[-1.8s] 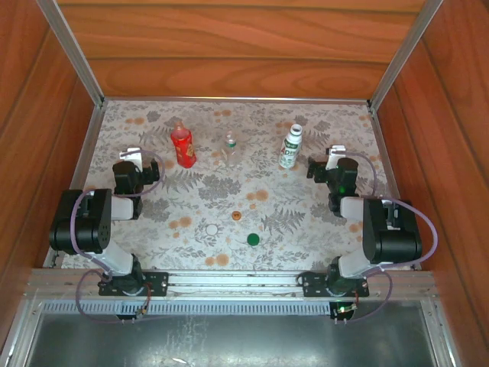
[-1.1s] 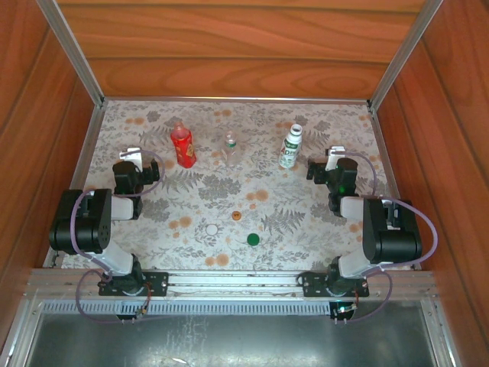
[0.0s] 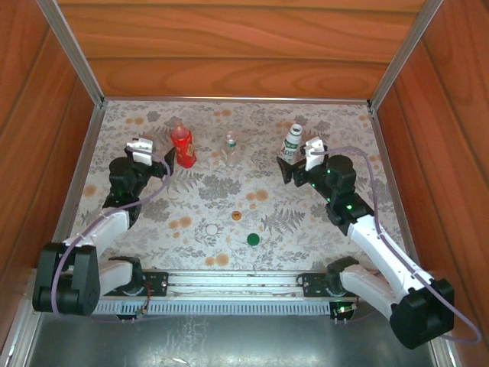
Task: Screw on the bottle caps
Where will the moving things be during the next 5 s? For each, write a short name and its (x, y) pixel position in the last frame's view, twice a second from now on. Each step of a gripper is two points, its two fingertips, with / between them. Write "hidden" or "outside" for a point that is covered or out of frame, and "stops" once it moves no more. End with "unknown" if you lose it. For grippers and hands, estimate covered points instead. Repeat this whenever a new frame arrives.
red label bottle: (183, 146) (183, 146) (184, 146) (186, 148) (188, 150) (196, 161) (199, 171) (199, 174) (218, 182) (234, 189) (239, 190)
robot's left gripper: (147, 140)/(174, 148) (167, 136)/(189, 149) (171, 132)/(192, 146) (175, 131)/(190, 142) (179, 133)/(190, 142) (192, 150)/(202, 161) (195, 160)/(204, 171) (196, 161)/(205, 173) (206, 167)/(214, 179) (236, 178)/(242, 192) (240, 176)/(246, 192)
robot's right gripper: (278, 158)/(304, 145) (242, 180)/(261, 159) (235, 186)/(253, 163) (234, 188)/(251, 165) (233, 188)/(251, 166) (233, 211)/(248, 189) (234, 227)/(243, 215) (232, 216)/(238, 210) (251, 208)/(258, 204) (278, 205)/(287, 204) (273, 196)/(293, 192)

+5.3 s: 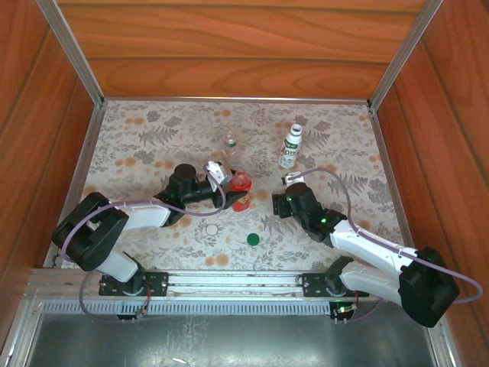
robot's right gripper: (274, 195)/(294, 191) (273, 196)/(293, 192) (272, 197)/(293, 193) (271, 197)/(297, 193) (279, 207)/(296, 205) (279, 210)/(292, 208) (278, 208)/(286, 206) (278, 205)/(285, 204) (269, 188)/(277, 185) (256, 176)/(264, 172) (239, 175)/(246, 170)

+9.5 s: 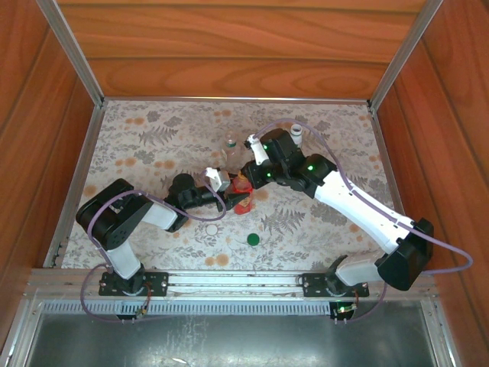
robot's right gripper: (242, 173)/(246, 170) (245, 178)/(249, 176) (244, 172)/(250, 170) (244, 172)/(246, 171) (247, 176)/(250, 175) (243, 170)/(246, 169) (244, 172)/(246, 171) (245, 175)/(252, 173) (245, 171)/(254, 167) (245, 174)/(253, 170) (247, 175)/(260, 164)

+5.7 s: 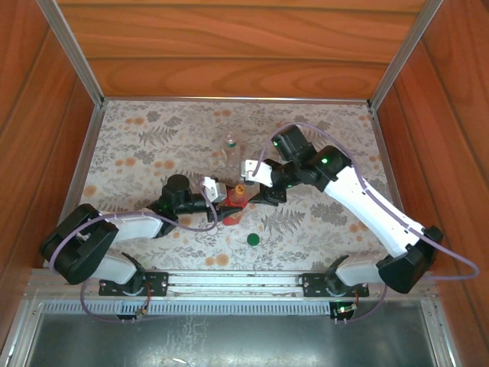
robot's right gripper: (250, 202)/(249, 182) (241, 199)/(239, 184) (240, 197)/(238, 185) (240, 196)/(239, 187) (240, 196)/(239, 186) (240, 196)/(239, 187) (237, 194)/(238, 186) (236, 189)/(242, 183) (234, 187)/(243, 182) (239, 194)/(250, 175) (243, 204)/(241, 187)

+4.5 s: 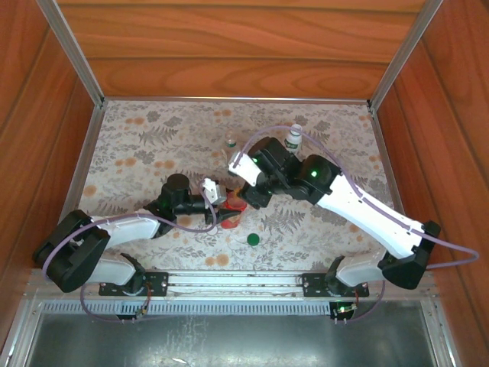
robot's right gripper: (239, 195)/(250, 175) (242, 204)/(241, 187) (240, 204)/(237, 191) (239, 202)/(237, 193) (238, 196)/(241, 189) (233, 193)/(245, 186) (245, 204)/(247, 184) (242, 203)/(240, 190) (240, 201)/(239, 192) (236, 193)/(241, 187) (235, 195)/(249, 181)

